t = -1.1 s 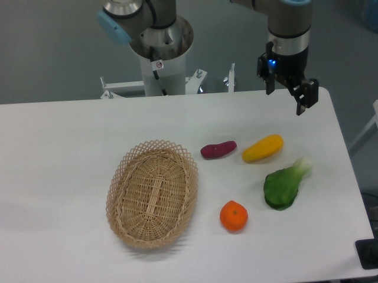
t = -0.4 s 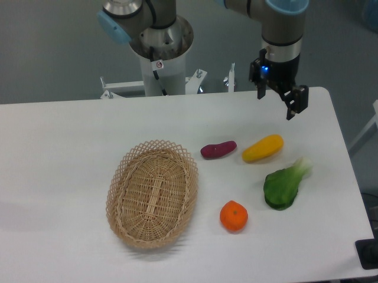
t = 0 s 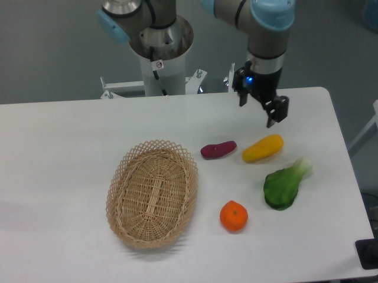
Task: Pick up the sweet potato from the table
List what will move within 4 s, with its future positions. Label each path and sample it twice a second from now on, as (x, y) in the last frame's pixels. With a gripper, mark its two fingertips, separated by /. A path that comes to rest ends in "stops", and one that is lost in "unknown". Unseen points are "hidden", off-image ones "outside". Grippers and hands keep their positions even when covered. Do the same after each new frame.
purple sweet potato: (219, 150) (219, 150) (219, 150) (219, 150) (217, 152) (224, 150) (230, 155) (233, 162) (234, 164)
gripper: (268, 125)/(242, 106) (238, 149)/(218, 128) (225, 157)/(210, 134) (221, 161)/(207, 139) (218, 155)/(214, 150) (224, 154)/(221, 150) (231, 155)/(227, 152) (235, 165)/(229, 162) (236, 166)/(231, 162)

